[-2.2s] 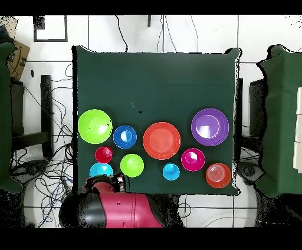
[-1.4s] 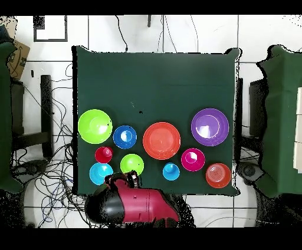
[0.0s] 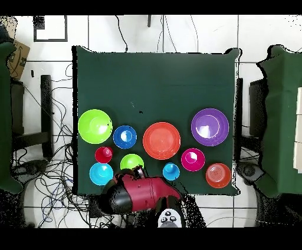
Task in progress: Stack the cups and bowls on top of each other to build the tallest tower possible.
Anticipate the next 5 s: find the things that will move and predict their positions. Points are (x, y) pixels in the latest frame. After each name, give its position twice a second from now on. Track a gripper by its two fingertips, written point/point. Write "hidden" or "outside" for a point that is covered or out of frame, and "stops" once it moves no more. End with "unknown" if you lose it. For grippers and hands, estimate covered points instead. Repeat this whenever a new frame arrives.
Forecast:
gripper: (131, 169)/(139, 166) (133, 161)/(141, 158) (137, 158)/(145, 154) (141, 157)/(148, 152) (142, 157)/(150, 152) (144, 156)/(150, 151) (145, 157)/(152, 152) (145, 158)/(151, 153) (143, 158)/(150, 153) (139, 159)/(146, 154) (138, 159)/(145, 154)

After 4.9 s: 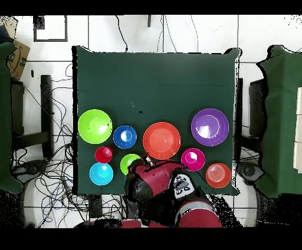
gripper: (138, 159)/(145, 154) (140, 158)/(147, 154) (148, 160)/(156, 156) (142, 160)/(149, 155) (141, 160)/(148, 155) (141, 160)/(148, 155) (138, 163)/(145, 158) (136, 169)/(143, 164) (136, 172)/(143, 167) stops

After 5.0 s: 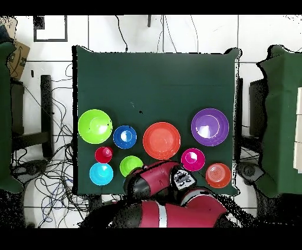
small green bowl: (132, 167) (132, 167) (133, 172) stops

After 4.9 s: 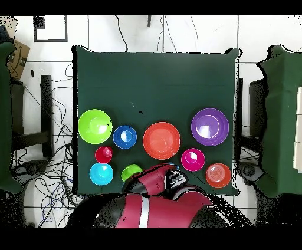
small green bowl: (133, 175) (132, 175) (133, 180) (132, 181) (133, 178) (137, 173) (142, 172) (144, 169) (141, 175) (142, 168) (148, 159)
gripper: (137, 178)/(144, 173) (137, 178)/(144, 173) (140, 176)/(141, 176) (140, 177)/(140, 177) (141, 173)/(141, 173) (146, 168)/(146, 168) (152, 166)/(152, 166) (157, 171)/(157, 171) (154, 172)/(154, 172) (155, 163)/(155, 163) (160, 155)/(160, 155)

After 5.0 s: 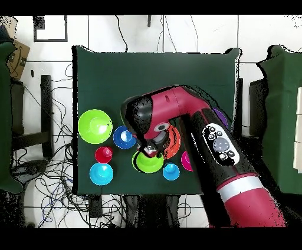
small green bowl: (148, 159) (144, 149) (139, 141) (135, 131) (132, 120) (131, 114) (135, 109) (142, 109) (146, 110) (148, 109) (150, 103)
gripper: (160, 155)/(160, 155) (155, 144)/(155, 144) (150, 138)/(150, 138) (146, 126)/(146, 126) (143, 116)/(143, 116) (142, 109)/(142, 109) (146, 104)/(146, 104) (153, 106)/(153, 106) (157, 107)/(157, 107) (158, 107)/(158, 107) (155, 111)/(161, 103)

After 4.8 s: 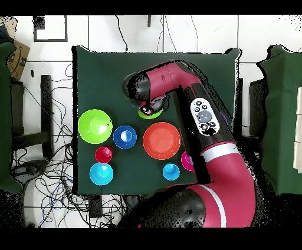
small green bowl: (150, 107) (150, 98) (150, 98) hidden hidden (150, 98) stops
gripper: (155, 111)/(161, 103) (154, 111)/(161, 103) (156, 111)/(162, 104) (161, 110)/(168, 103) (163, 114)/(171, 107) (152, 124)/(159, 116) (141, 134)/(149, 126) (136, 141)/(143, 133) (120, 139)/(127, 131) (111, 139)/(118, 131) (117, 140)/(123, 132)

